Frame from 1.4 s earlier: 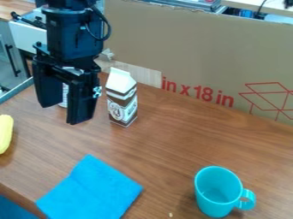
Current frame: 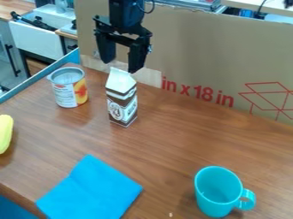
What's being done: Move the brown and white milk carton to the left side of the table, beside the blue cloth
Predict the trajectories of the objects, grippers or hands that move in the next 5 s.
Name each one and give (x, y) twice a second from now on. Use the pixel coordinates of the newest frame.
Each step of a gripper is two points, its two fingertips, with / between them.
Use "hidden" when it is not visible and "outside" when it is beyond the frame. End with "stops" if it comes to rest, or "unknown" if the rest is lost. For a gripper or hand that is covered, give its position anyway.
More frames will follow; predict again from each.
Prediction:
brown and white milk carton: (122, 98) (122, 98) (121, 98) (121, 97) (121, 97) (120, 100) (96, 112) (66, 126) (36, 139) (26, 144) (29, 144)
black robot gripper: (108, 62)/(134, 72) (105, 65)/(129, 75) (102, 68)/(127, 77) (101, 75)/(125, 84) (102, 85)/(126, 92) (101, 91)/(125, 96) (75, 100)/(97, 107) (44, 111)/(63, 120) (13, 121)/(30, 132) (6, 113)/(24, 125) (15, 91)/(37, 106)

